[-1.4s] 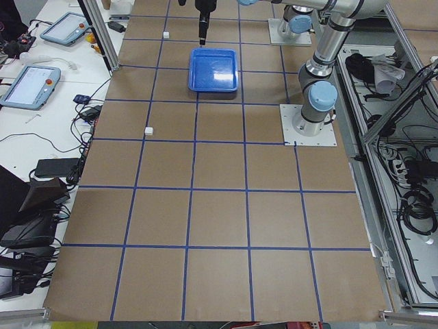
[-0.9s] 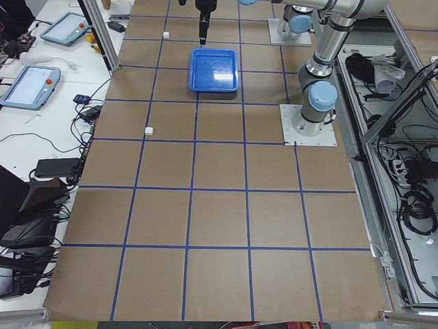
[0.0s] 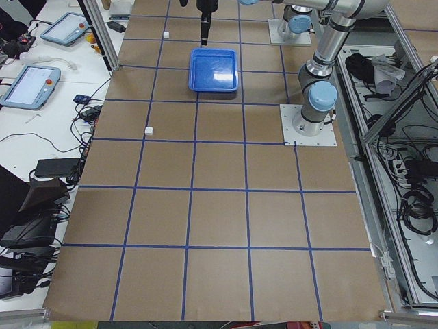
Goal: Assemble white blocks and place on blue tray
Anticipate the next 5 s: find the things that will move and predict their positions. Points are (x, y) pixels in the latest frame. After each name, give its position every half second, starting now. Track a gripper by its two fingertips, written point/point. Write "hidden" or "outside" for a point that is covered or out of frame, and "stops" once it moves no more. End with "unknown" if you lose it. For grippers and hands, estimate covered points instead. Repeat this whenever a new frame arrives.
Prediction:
robot's left gripper: (204, 46)/(206, 32) (204, 47)/(206, 33) (196, 59)/(197, 44) (173, 80)/(177, 66) (158, 101)/(162, 87) (149, 124)/(153, 110) (150, 134)/(153, 120) (149, 136)/(152, 122) (149, 137)/(152, 124) (150, 135)/(152, 128) (150, 132)/(151, 127)
robot's right gripper: outside outside outside (185, 2)/outside (177, 9)/(162, 7) (173, 18)/(158, 17) (172, 28)/(157, 27) (172, 31)/(159, 30) (174, 35)/(160, 34) stops

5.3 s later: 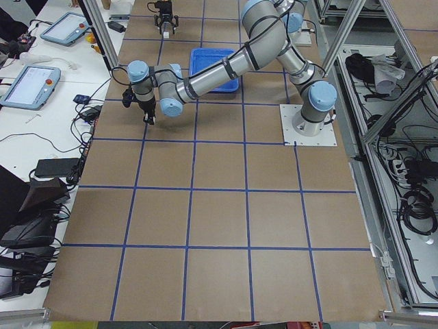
small white block: (151, 121) (166, 98) (181, 76) (194, 69) (207, 68) (209, 70) (210, 72) (212, 73) stops
small white block: (166, 35) hidden hidden hidden (170, 25) (183, 29) (192, 33) hidden hidden hidden hidden
robot's left gripper: (153, 124)/(154, 118) (168, 102)/(169, 97) (184, 77)/(185, 72) (199, 67)/(200, 63) (208, 71)/(208, 67) (210, 74)/(209, 70) (212, 75)/(211, 70) (214, 75)/(213, 71) (214, 76)/(214, 71) (215, 77)/(214, 69) (211, 78)/(210, 68)
robot's right gripper: (173, 37)/(162, 36) (172, 38)/(163, 38) (169, 37)/(164, 36) (167, 30)/(162, 30) (173, 27)/(167, 27) (188, 31)/(183, 30) (198, 37)/(192, 37) (202, 45)/(196, 45) (205, 49)/(199, 49) (207, 52)/(201, 52) (208, 54)/(202, 54)

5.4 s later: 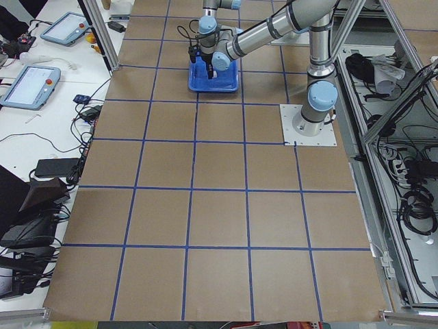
robot's left gripper: (210, 79)/(208, 69) (213, 84)/(211, 76) (213, 82)/(212, 79) (214, 79)/(213, 79) (215, 78)/(215, 78) (216, 77)/(216, 77) (216, 77)/(216, 77) (216, 76)/(216, 76) (216, 76)/(216, 76) stops
robot's right gripper: (209, 58)/(203, 57) (211, 63)/(205, 62) (213, 66)/(208, 66) (214, 68)/(208, 67) (214, 70)/(208, 70) (215, 72)/(209, 71) (215, 72)/(209, 71) (218, 71)/(207, 70) (219, 69)/(204, 67) (218, 67)/(203, 64) (214, 62)/(200, 59)

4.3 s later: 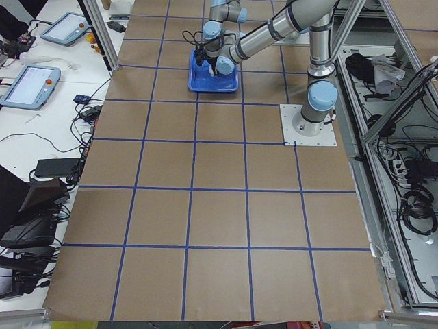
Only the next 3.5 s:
robot's left gripper: (215, 76)/(215, 76) (215, 75)/(215, 75) (210, 73)/(209, 69) (206, 68)/(205, 56) (200, 55)/(199, 42) (197, 54)/(196, 40) (198, 52)/(199, 38) (199, 51)/(200, 37)
robot's right gripper: (218, 68)/(203, 66) (216, 64)/(201, 61) (211, 59)/(197, 54) (205, 43)/(194, 38) (201, 27)/(195, 19) (211, 7)/outside outside outside

